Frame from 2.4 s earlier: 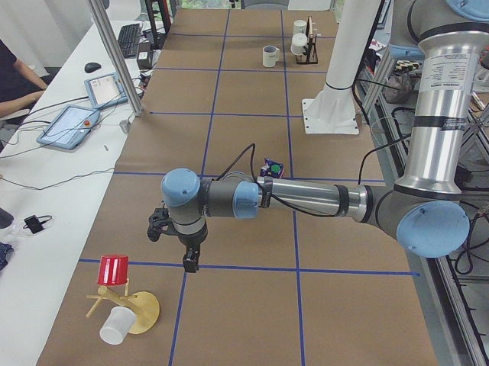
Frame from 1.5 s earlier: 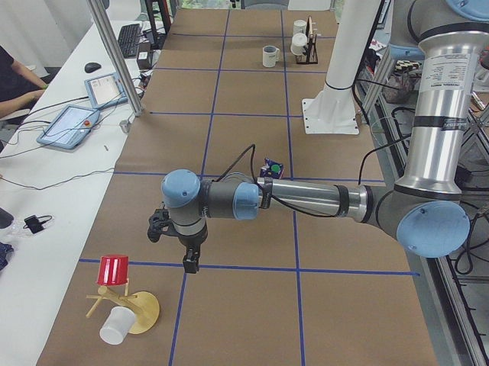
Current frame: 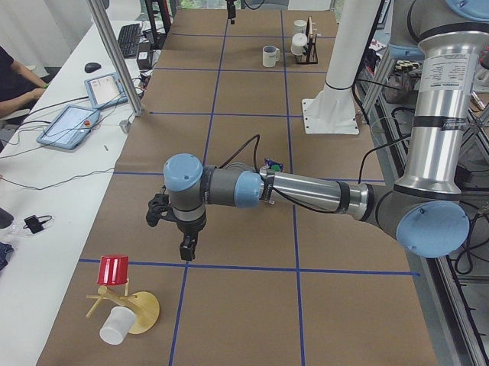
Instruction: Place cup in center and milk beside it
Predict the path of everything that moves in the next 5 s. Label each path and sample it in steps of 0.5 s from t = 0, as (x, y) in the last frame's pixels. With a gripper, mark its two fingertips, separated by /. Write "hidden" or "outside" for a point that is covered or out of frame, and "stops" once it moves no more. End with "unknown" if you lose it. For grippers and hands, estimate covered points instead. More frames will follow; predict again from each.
white mug: (270, 56) (270, 56) (270, 56) (270, 56) (270, 56) (256, 58) (235, 61) (214, 63) (209, 83) (209, 93) (210, 98)
robot's left gripper: (192, 258)/(199, 231) (196, 248)/(204, 221) (197, 245)/(205, 219) (197, 245)/(205, 219) (198, 245)/(205, 219) (197, 245)/(205, 218) (196, 244)/(204, 218) (196, 244)/(204, 217) (196, 246)/(204, 219) stops
robot's right gripper: (233, 28)/(231, 23) (246, 41)/(240, 37) (263, 47)/(255, 46) (268, 53)/(259, 51) (267, 57)/(263, 56) (263, 53)/(262, 53) (239, 50)/(239, 49) (213, 59)/(212, 58) (207, 83)/(207, 83) (210, 95)/(210, 95) (211, 97)/(211, 97)

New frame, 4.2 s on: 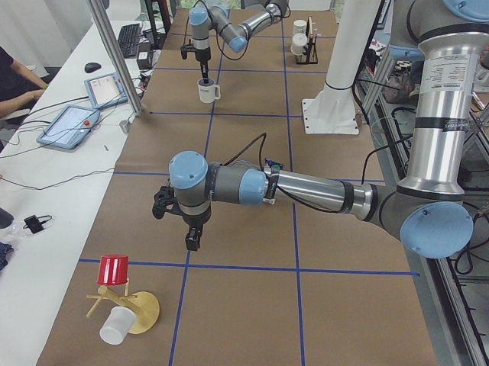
white mug: (208, 91) (209, 95) (211, 100) stops
robot's left gripper: (197, 247)/(204, 220) (197, 249)/(204, 222) (194, 246)/(201, 220) (186, 235)/(194, 209) (207, 198)/(211, 174) (248, 168)/(252, 147) (262, 164)/(267, 146) (265, 169)/(271, 152) (267, 174)/(274, 156) (268, 177)/(275, 160) (266, 180)/(272, 164)
robot's right gripper: (209, 90)/(208, 90) (211, 96)/(210, 96) (211, 97)/(211, 96) (210, 90)/(209, 83) (208, 67)/(209, 59) (211, 58)/(212, 50) (212, 57)/(214, 49) (213, 58)/(215, 50) stops

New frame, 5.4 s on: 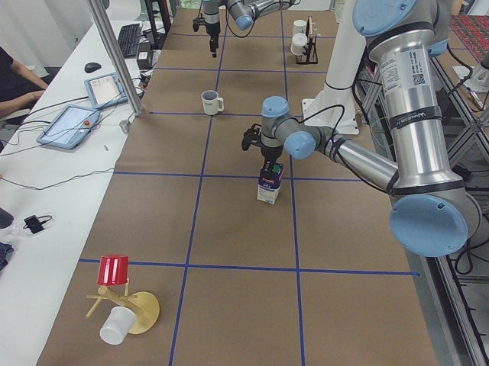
blue and white milk carton: (270, 181) (265, 172) (255, 154) (238, 129) (224, 119) (209, 108) stops
robot's left gripper: (267, 180)/(271, 168) (266, 173)/(269, 165) (253, 148)/(255, 140) (235, 119)/(237, 113) (214, 107)/(216, 102) (205, 101)/(206, 95) (207, 100)/(208, 94) (210, 99)/(211, 94) (204, 95)/(207, 83) (195, 119)/(197, 102) (193, 199)/(197, 179)
robot's right gripper: (216, 60)/(217, 52) (216, 60)/(217, 52) (215, 60)/(217, 52) (215, 60)/(217, 51) (216, 59)/(218, 51) (216, 60)/(218, 51) (216, 60)/(218, 51) (217, 60)/(218, 51) (216, 60)/(218, 51) (214, 55)/(216, 46) (213, 47)/(216, 38)

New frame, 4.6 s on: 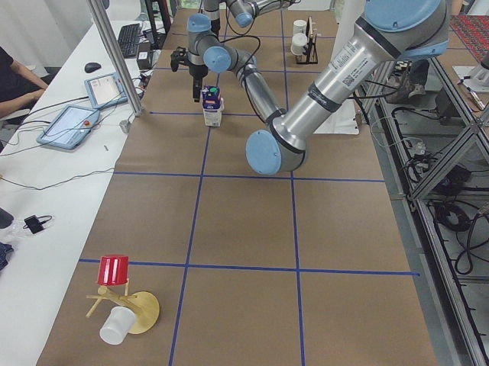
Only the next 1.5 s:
robot's left gripper: (195, 130)/(196, 113) (192, 217)/(198, 195) (195, 275)/(202, 249) (190, 269)/(197, 243)
robot's right gripper: (213, 54)/(215, 45) (214, 44)/(216, 35) (220, 25)/(222, 18) (227, 18)/(228, 11)

